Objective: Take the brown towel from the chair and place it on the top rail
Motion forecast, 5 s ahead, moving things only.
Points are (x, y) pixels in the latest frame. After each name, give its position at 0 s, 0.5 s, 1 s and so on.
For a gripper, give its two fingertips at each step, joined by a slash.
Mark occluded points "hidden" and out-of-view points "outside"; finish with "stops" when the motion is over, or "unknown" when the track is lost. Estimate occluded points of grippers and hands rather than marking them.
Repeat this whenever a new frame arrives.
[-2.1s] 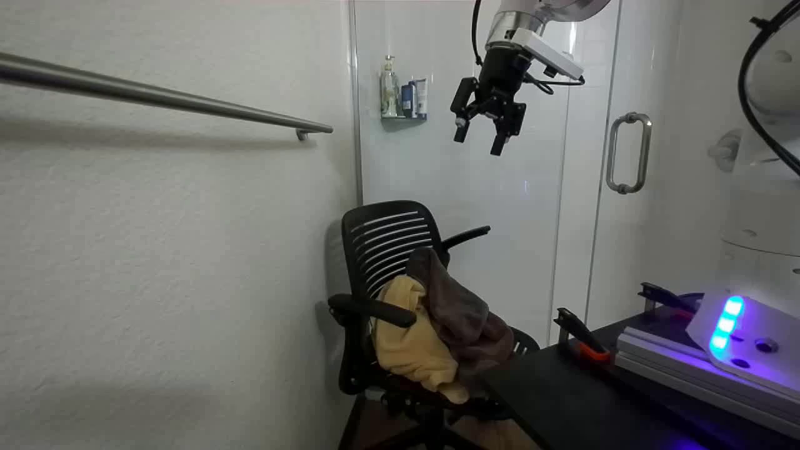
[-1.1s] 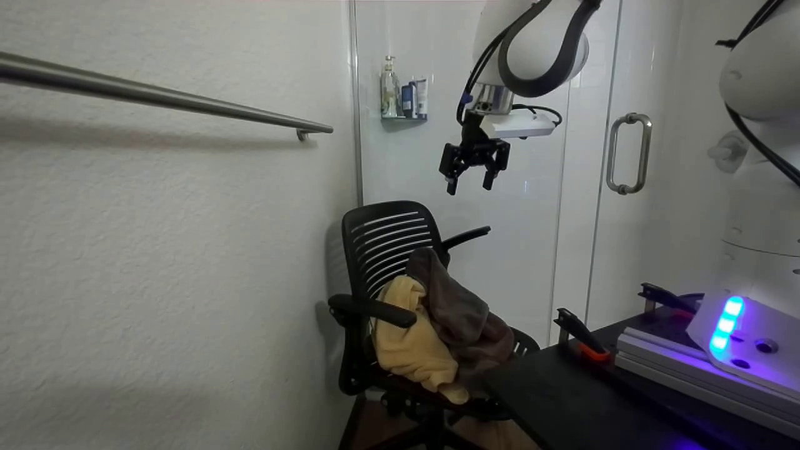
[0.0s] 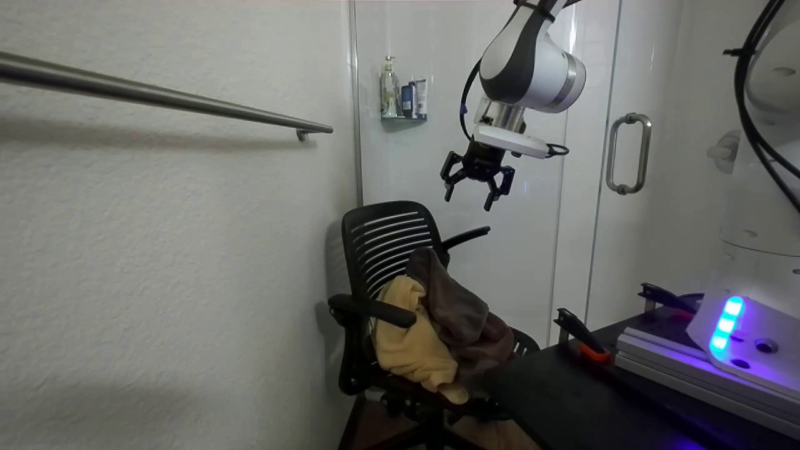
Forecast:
gripper: (484, 208)/(448, 199) (516, 233)/(482, 224) (531, 265)/(500, 250) (527, 267)/(496, 253) (482, 289)/(450, 286) (481, 307)/(448, 313) (485, 307)/(456, 318) (468, 313)/(439, 322) (480, 308)/(454, 322) (473, 313)/(447, 328) (466, 316)/(439, 330)

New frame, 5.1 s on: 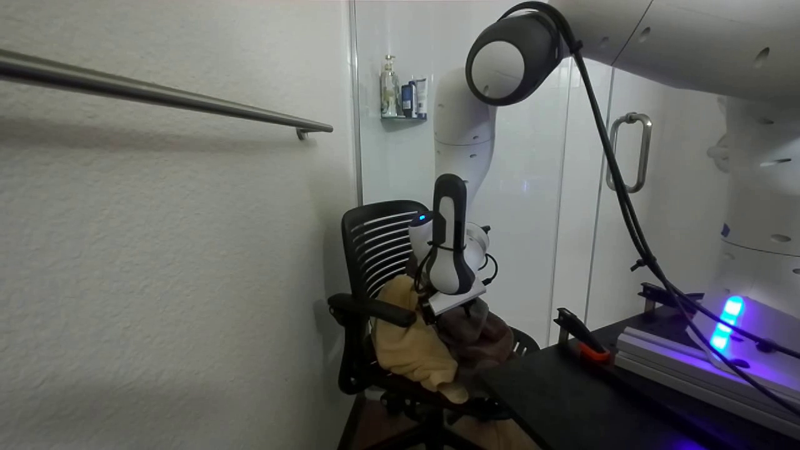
brown towel: (461, 316) (461, 320) (462, 320) (459, 305) (450, 267) (444, 230) (441, 194) (438, 158) (428, 147) (416, 143) (410, 141)
gripper: (466, 316)/(439, 330) (462, 324)/(447, 332) (457, 327)/(455, 328) (449, 286)/(447, 286) (445, 221)/(443, 222) (447, 153)/(445, 154) (438, 99)/(436, 99) (440, 89)/(438, 89) (430, 84)/(428, 84) (416, 84)/(414, 85) (416, 73)/(414, 74)

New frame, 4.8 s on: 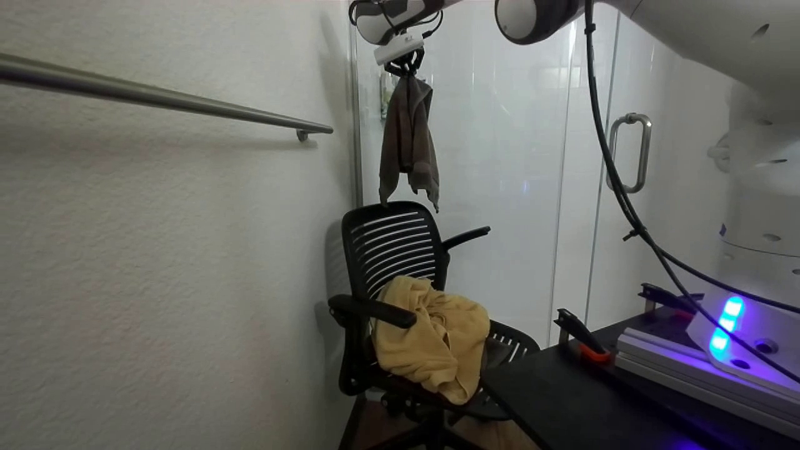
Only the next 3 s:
brown towel: (409, 140) (412, 142) (399, 182) (403, 205) (404, 213) (403, 218) (402, 221)
gripper: (414, 79)/(412, 80) (418, 75)/(417, 76) (400, 128)/(399, 128) (403, 151)/(401, 152) (405, 181)/(398, 185) (406, 172)/(386, 181) (388, 136)/(361, 143)

